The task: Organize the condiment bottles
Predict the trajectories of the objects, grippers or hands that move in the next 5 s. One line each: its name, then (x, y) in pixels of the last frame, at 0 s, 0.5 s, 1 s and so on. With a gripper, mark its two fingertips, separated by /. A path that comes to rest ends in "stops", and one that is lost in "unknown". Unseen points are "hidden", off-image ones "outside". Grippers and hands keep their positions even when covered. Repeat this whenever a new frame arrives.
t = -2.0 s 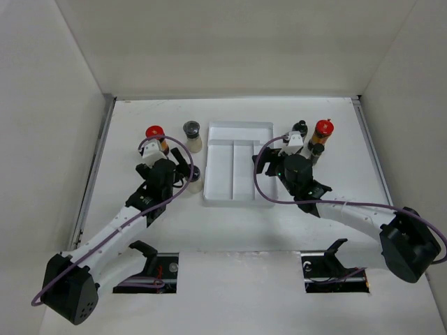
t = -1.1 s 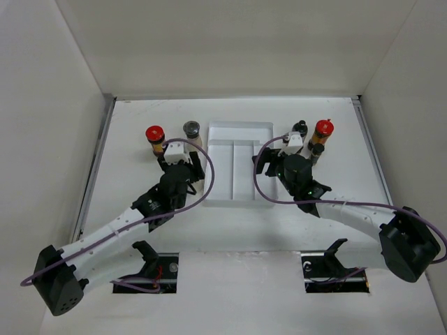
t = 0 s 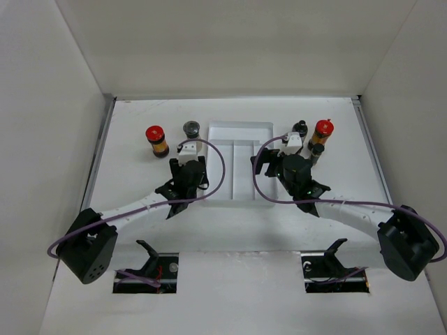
grinder with grey cap: (193, 136) (193, 136) (193, 136) (193, 136) (193, 136) (193, 136) (193, 136) hidden hidden (221, 144) (221, 144)
robot's left gripper: (184, 169)/(199, 169) (194, 128)/(210, 126) (211, 117)/(226, 116) (210, 122)/(232, 121) (204, 109)/(226, 107) (178, 130)/(199, 125) (183, 130)/(201, 126) (189, 132)/(205, 130) (207, 131)/(223, 131) (216, 137)/(231, 137) (205, 129)/(228, 128)
robot's right gripper: (251, 157)/(272, 156) (252, 157)/(273, 155) (257, 154)/(278, 155) (257, 154)/(278, 154) (259, 153)/(280, 154) (258, 154)/(279, 155) (257, 157)/(278, 157) (257, 157)/(278, 157) (258, 153)/(279, 155) (262, 151)/(282, 154) (262, 151)/(282, 154)

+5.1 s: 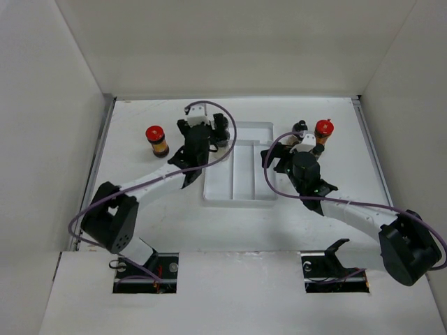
jar with flat red lid: (157, 141) hidden hidden hidden hidden (210, 165) (217, 166) stops
robot's left gripper: (197, 126)/(220, 123) (146, 140)/(168, 129) (145, 139)/(164, 130) (150, 139)/(165, 132) (167, 145)/(184, 140) (198, 158)/(216, 158) (208, 159)/(226, 160) (206, 148)/(231, 149) (176, 168)/(198, 163) (178, 172)/(198, 167) (180, 172)/(200, 167)
robot's right gripper: (262, 151)/(282, 154) (263, 152)/(281, 154) (260, 154)/(280, 156) (260, 154)/(280, 156) (260, 154)/(280, 156) (261, 152)/(281, 154) (263, 152)/(282, 154) (273, 151)/(275, 151) (305, 123)/(321, 130) (312, 125)/(334, 133) (310, 131)/(331, 138)

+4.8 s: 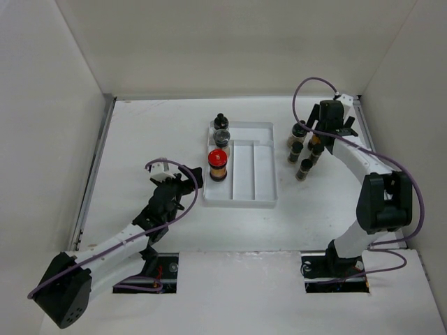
sauce jar with tabbed red lid: (320, 135) (320, 135) hidden hidden (271, 110) (244, 121) (241, 123) stops
beige bottle with black knob cap: (297, 134) (297, 134) (297, 134) (297, 134) (297, 134) (297, 134) (297, 134) (297, 134) (297, 134) (294, 129) (287, 116)
robot's right gripper: (314, 126)/(335, 134) (313, 129)/(329, 135) (322, 125)/(338, 132) (318, 93)/(338, 99) (249, 100)/(267, 100) (238, 115)/(255, 115) (230, 117)/(251, 118) (284, 103)/(297, 106) (289, 125)/(311, 129) (292, 129)/(307, 131) (285, 113)/(300, 115)

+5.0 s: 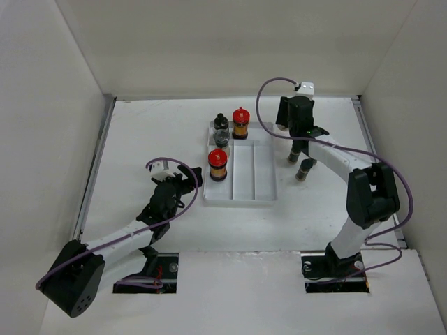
beige bottle with black knob cap: (286, 116) (262, 119) (261, 125) (261, 126) (261, 126) (261, 126) hidden hidden (261, 126) stops
small black-capped spice jar: (295, 152) (295, 152) (295, 152) (295, 152) (295, 152) (292, 147) (262, 138) (245, 144) stops
robot's right gripper: (282, 113)/(298, 114) (258, 118)/(273, 119) (254, 120)/(275, 122) (291, 127)/(310, 132) (292, 143)/(308, 146) (293, 142)/(304, 144) (255, 127)/(266, 127) (242, 139)/(253, 137) (247, 141)/(264, 139) (299, 158)/(322, 165) (296, 163)/(312, 168)

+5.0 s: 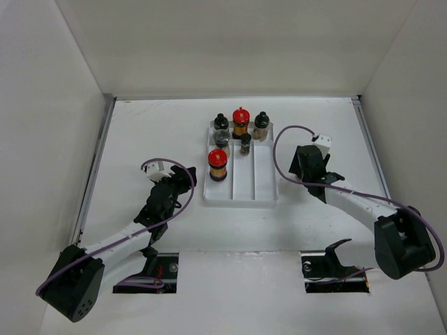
small black-capped spice jar: (304, 170) hidden hidden (244, 159) stops
small black-capped spice jar: hidden hidden (315, 154) (315, 154) hidden (315, 154) hidden (270, 138) (263, 145) stops
robot's left gripper: (180, 172)/(193, 167) (180, 172)/(193, 167) (179, 172)/(192, 167) (179, 172)/(192, 167) (179, 172)/(192, 167) (179, 173)/(193, 168) (179, 174)/(194, 168) (172, 173)/(191, 164) (170, 174)/(189, 165) (168, 175)/(187, 165) (172, 178)/(192, 168)
robot's right gripper: (296, 163)/(312, 168) (292, 153)/(303, 156) (241, 151)/(252, 150) (235, 156)/(253, 154) (293, 134)/(302, 137) (309, 141)/(329, 148) (311, 140)/(322, 144) (269, 131)/(281, 132) (260, 137)/(271, 138) (255, 138)/(275, 137) (287, 138)/(308, 144)

